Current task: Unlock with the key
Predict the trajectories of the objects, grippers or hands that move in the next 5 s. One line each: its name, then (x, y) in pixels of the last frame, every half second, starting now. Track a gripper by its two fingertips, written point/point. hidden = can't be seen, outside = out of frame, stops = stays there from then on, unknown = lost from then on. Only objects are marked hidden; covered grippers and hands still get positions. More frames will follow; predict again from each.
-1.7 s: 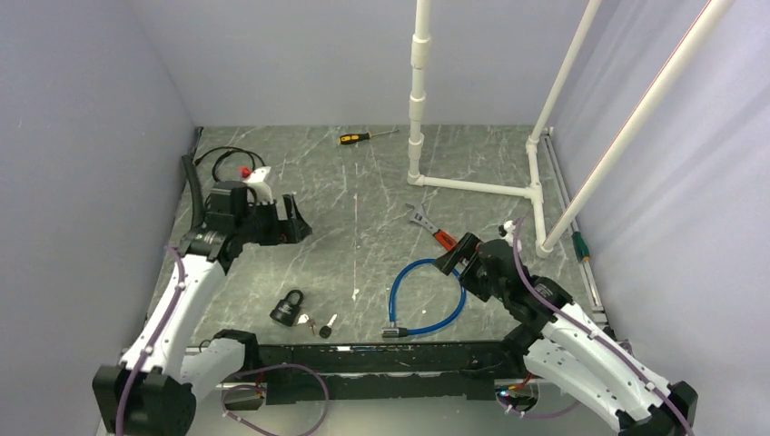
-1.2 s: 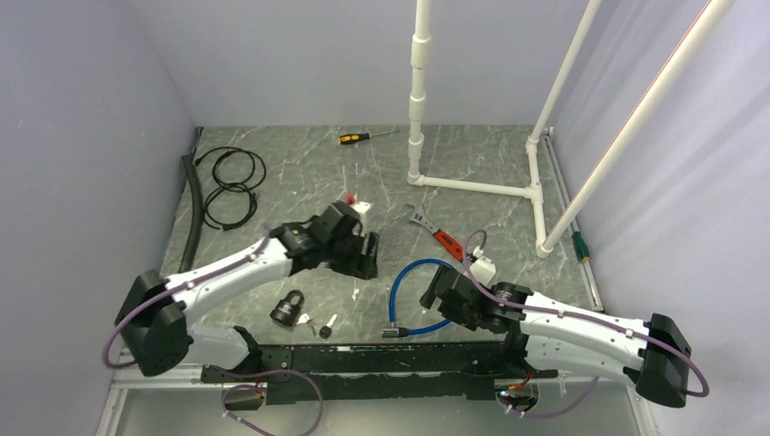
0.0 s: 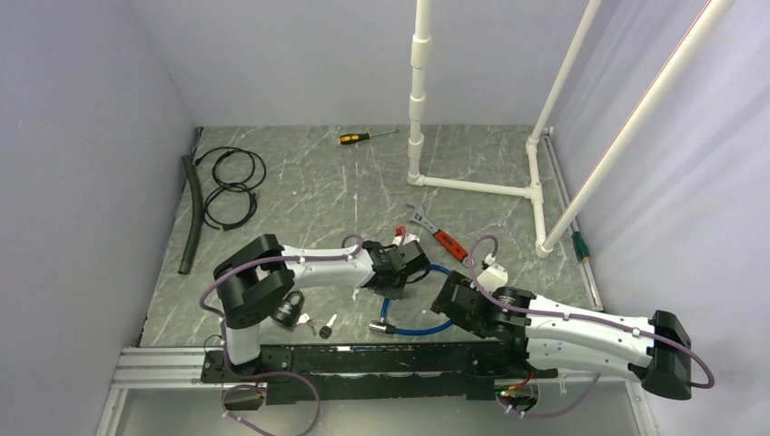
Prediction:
blue cable lock: (417, 300) (386, 291) (369, 284) stops
robot's left gripper: (390, 293)/(390, 293) (359, 289)/(359, 289) (345, 295)/(345, 294) (334, 297)/(361, 284) (282, 316)/(305, 304) (291, 316)/(307, 307) (297, 317)/(312, 311) (304, 317)/(312, 314) (311, 313)/(311, 313) (317, 310)/(317, 310) (318, 306)/(318, 306)
robot's right gripper: (436, 302)/(466, 319) (425, 296)/(456, 312) (421, 294)/(454, 311) (418, 293)/(452, 309) (414, 297)/(447, 310) (409, 302)/(443, 313) (408, 307)/(442, 317) (407, 307)/(442, 316) (407, 307)/(442, 317) (405, 305)/(438, 313) (386, 305)/(414, 300)

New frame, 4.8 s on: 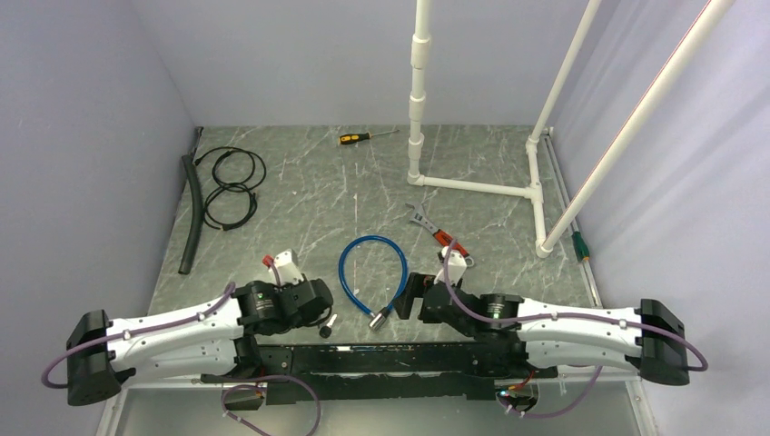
small silver keys on ring: hidden (330, 308) (343, 305) (347, 301) (348, 298) (352, 295) (370, 313) (380, 343) stops
robot's left gripper: (316, 307)/(316, 307) (327, 301)/(327, 301) (342, 297)/(342, 297) (346, 295)/(346, 295) (344, 295)/(344, 295) (334, 301)/(351, 287) (356, 296)/(368, 306) (383, 323)/(385, 333) (382, 330)/(382, 339) stops
robot's right gripper: (394, 301)/(424, 303) (369, 308)/(389, 291) (354, 315)/(370, 295) (346, 313)/(356, 301) (350, 306)/(350, 305) (358, 307)/(358, 307) (377, 317)/(378, 316) (383, 347)/(384, 346) stops

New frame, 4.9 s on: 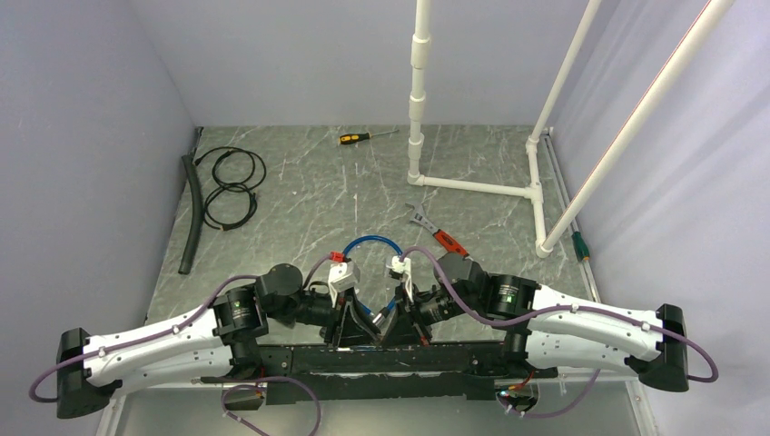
small silver keys on ring: (380, 342) (380, 342) (379, 339) (367, 326) (345, 314) (317, 298) (298, 289) (298, 286) (306, 283) stops
robot's left gripper: (380, 333)/(380, 340) (382, 334)/(382, 337) (382, 335)/(382, 335) (365, 320)/(365, 320) (346, 309)/(346, 309) (310, 292)/(310, 292) (291, 285)/(291, 285) (305, 282)/(305, 282) stops
robot's right gripper: (382, 344)/(382, 344) (382, 344)/(382, 344) (382, 345)/(384, 338) (386, 311)/(409, 291) (396, 284)/(427, 286) (382, 286)/(414, 295) (376, 295)/(403, 307) (381, 301)/(405, 312) (385, 302)/(404, 310) (385, 298)/(386, 299) (396, 281)/(397, 281)

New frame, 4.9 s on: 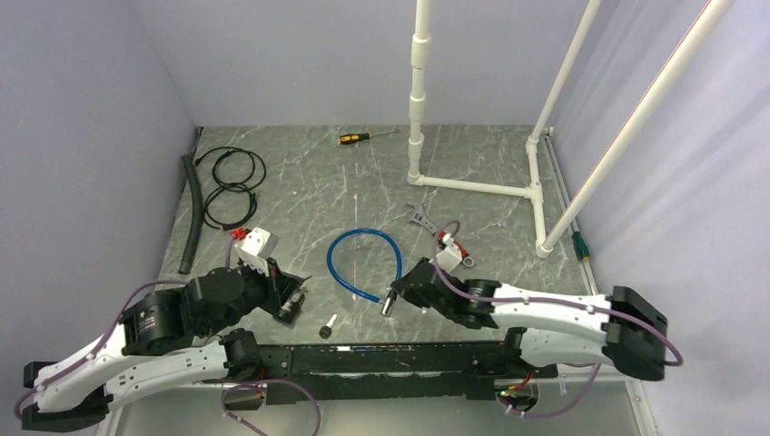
blue cable lock: (366, 270) (382, 239) (361, 237) (355, 229) (348, 232) (336, 247) (344, 266) (358, 292) (361, 293) (365, 298) (378, 311)
small silver keys on ring: (304, 284) (312, 284) (341, 285) (352, 287) (330, 277) (357, 259) (358, 257) (360, 267) (360, 274) (365, 277) (368, 275)
robot's left gripper: (301, 279)/(301, 279) (308, 279)/(308, 279) (341, 270)/(341, 270) (347, 278)/(347, 278) (325, 269)/(325, 269) (355, 257)/(355, 257) (354, 253)/(354, 253) (355, 263)/(355, 263) (358, 266)/(358, 266) (364, 268)/(364, 268) (369, 271)/(369, 271)
robot's right gripper: (395, 284)/(396, 284) (405, 265)/(406, 265) (392, 261)/(392, 261) (389, 253)/(389, 254) (377, 259)/(377, 259) (351, 272)/(352, 272) (340, 287)/(344, 287) (344, 296)/(354, 298) (384, 290)/(401, 292) (396, 296)/(415, 296) (391, 327)/(409, 330)

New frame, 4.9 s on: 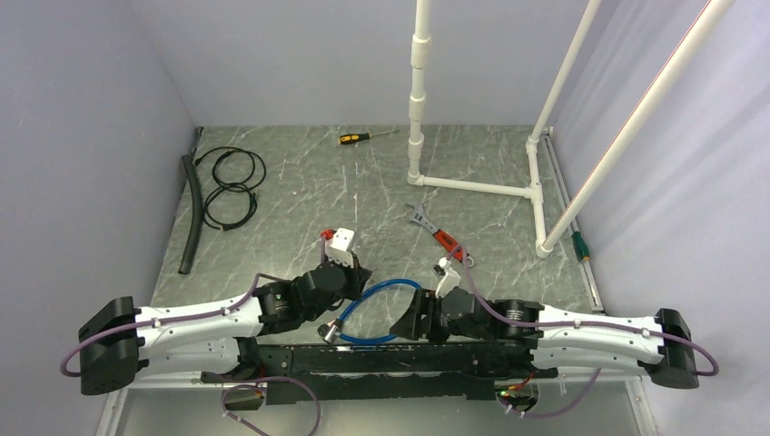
blue cable lock: (378, 312) (377, 309) (374, 308) (373, 304) (378, 283) (380, 277) (380, 277) (380, 277) (380, 277) (391, 271) (408, 247)
small silver keys on ring: (371, 275) (357, 275) (333, 267) (308, 260) (301, 262) (298, 264) (295, 267) (288, 267) (285, 267) (287, 266) (310, 257)
robot's left gripper: (369, 271)/(369, 271) (356, 269)/(356, 269) (334, 254)/(334, 254) (302, 256)/(302, 256) (295, 258)/(295, 258) (294, 260)/(294, 260) (295, 262)/(295, 262) (286, 262)/(286, 262) (282, 261)/(282, 261) (282, 261)/(282, 261) (308, 255)/(308, 255)
robot's right gripper: (391, 328)/(409, 330) (404, 312)/(421, 318) (404, 309)/(421, 318) (415, 301)/(419, 304) (414, 256)/(425, 259) (400, 229)/(426, 238) (356, 283)/(391, 288) (334, 291)/(361, 292) (336, 298)/(348, 297) (356, 289)/(360, 289) (388, 230)/(392, 232)

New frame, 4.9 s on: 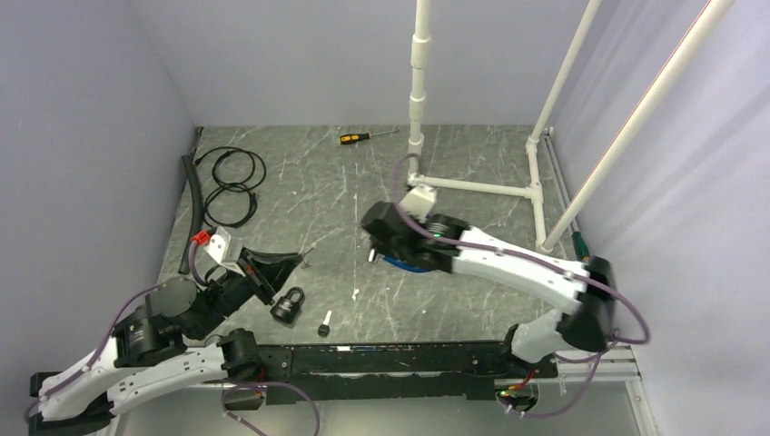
blue cable lock: (405, 247) (428, 245) (447, 247) (455, 253) (453, 255) (443, 257) (438, 256) stops
small silver keys on ring: (306, 257) (342, 258) (375, 260) (394, 264) (398, 264) stops
robot's left gripper: (302, 255)/(302, 255) (339, 259)/(339, 259) (374, 258)/(374, 258) (393, 261)/(393, 261) stops
robot's right gripper: (377, 238)/(382, 239) (429, 217)/(431, 222) (433, 223)/(435, 228) (449, 228)/(451, 233) (439, 230)/(441, 235) (426, 232)/(428, 236) (423, 230)/(426, 234) stops

